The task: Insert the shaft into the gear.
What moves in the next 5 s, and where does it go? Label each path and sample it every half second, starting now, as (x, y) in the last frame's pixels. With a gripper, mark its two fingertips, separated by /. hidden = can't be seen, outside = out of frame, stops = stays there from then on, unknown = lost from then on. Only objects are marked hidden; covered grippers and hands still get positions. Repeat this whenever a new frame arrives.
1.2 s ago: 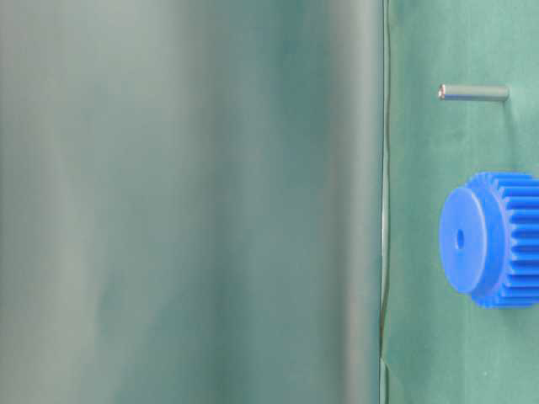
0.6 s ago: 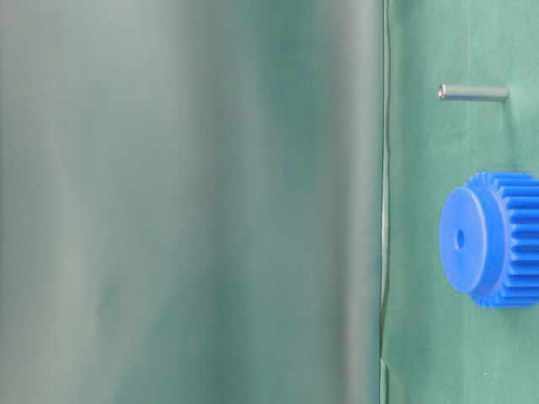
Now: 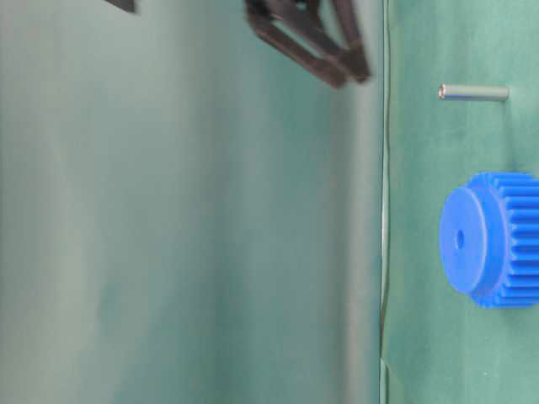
silver metal shaft: (473, 93) (473, 93) (473, 93) (450, 98) (364, 117) (339, 162) (368, 225) (417, 234) (461, 241) (473, 240) (477, 240)
black robot gripper: (364, 78)/(339, 84) (459, 98)/(427, 97) (454, 98)/(431, 99) (426, 105)/(417, 106) (337, 125)/(331, 125) (315, 170)/(310, 170) (343, 233)/(338, 233) (393, 243)/(388, 242) (438, 250)/(432, 248) (449, 247)/(442, 246) (455, 247)/(443, 244)

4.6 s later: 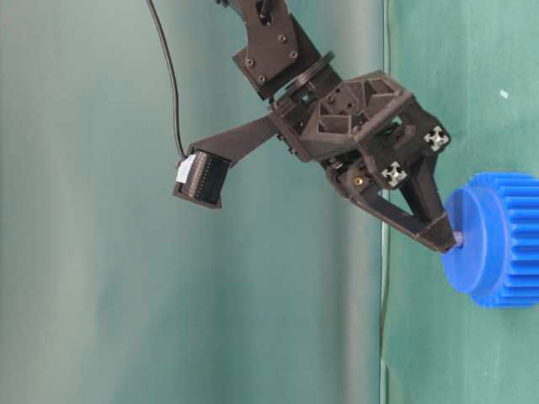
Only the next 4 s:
black robot gripper: (450, 247)/(442, 246) (457, 247)/(443, 243) (464, 247)/(436, 237) (338, 235)/(321, 228) (212, 172)/(209, 168) (153, 84)/(157, 81) outside outside outside

